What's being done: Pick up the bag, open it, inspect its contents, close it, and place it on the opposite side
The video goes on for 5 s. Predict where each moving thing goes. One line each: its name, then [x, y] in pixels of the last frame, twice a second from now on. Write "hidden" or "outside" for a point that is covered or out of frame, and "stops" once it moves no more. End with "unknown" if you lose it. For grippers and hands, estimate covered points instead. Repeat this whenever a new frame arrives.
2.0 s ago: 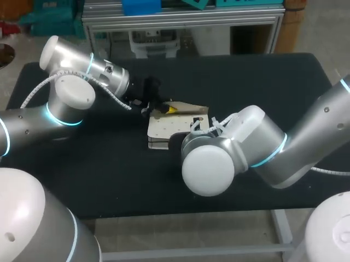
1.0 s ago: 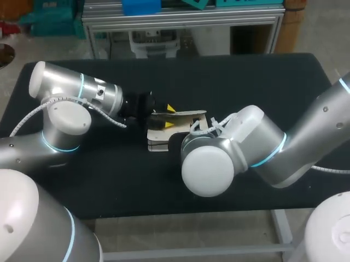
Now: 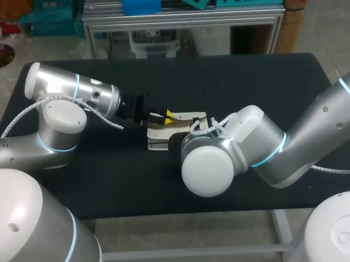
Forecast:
robot's left gripper: [170, 118] [169, 121] [173, 123] [166, 125] [173, 125] [170, 118] [170, 122] [168, 128] [170, 128] [165, 127] [167, 122]

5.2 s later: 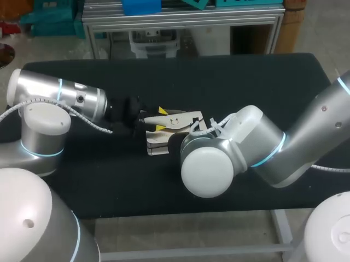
robot's left gripper: [163, 120] [157, 116] [150, 114] [143, 114] [136, 112] [136, 112] [140, 108] [133, 111] [134, 110] [139, 114] [140, 120]
robot's right gripper: [196, 135] [193, 136] [200, 129] [204, 111] [209, 102] [211, 101] [213, 94] [211, 95] [213, 95] [213, 102] [206, 114]

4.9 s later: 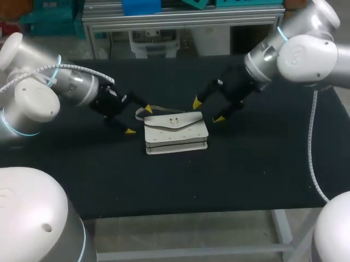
robot's left gripper: [139, 119] [140, 120] [142, 121] [147, 124] [147, 126] [147, 126] [148, 128] [148, 125] [150, 125] [149, 128] [149, 129]
robot's right gripper: [208, 112] [201, 118] [199, 117] [197, 118] [197, 121] [196, 119] [197, 123] [198, 117] [198, 119] [200, 124] [199, 122]

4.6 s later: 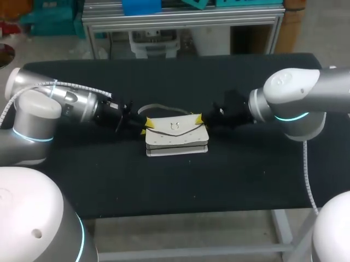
robot's left gripper: [149, 128] [149, 130] [149, 132] [149, 129] [150, 127] [152, 126] [152, 125] [152, 128] [151, 127] [151, 127] [141, 126]

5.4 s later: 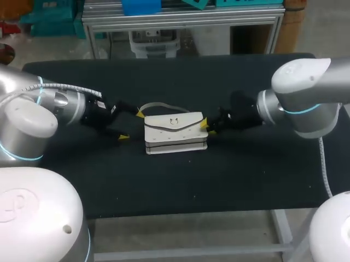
cream handbag with strap: [176, 132] [176, 132] [181, 129] [191, 127] [191, 126] [192, 125] [193, 123] [200, 120] [211, 117] [214, 114] [243, 101]
robot's left gripper: [132, 125] [125, 125] [121, 120] [122, 119] [132, 121] [136, 121] [130, 120] [126, 120] [119, 116] [120, 113] [107, 105]
robot's right gripper: [207, 128] [204, 130] [210, 127] [220, 125] [217, 122] [218, 125] [219, 124] [227, 122] [240, 113] [241, 112] [273, 99]

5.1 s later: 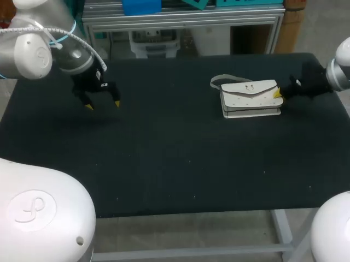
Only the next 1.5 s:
cream handbag with strap: [250, 98] [268, 87] [278, 84] [289, 81]
robot's left gripper: [104, 103] [95, 99] [91, 97] [92, 97]
robot's right gripper: [278, 96] [295, 86] [316, 80] [321, 78]

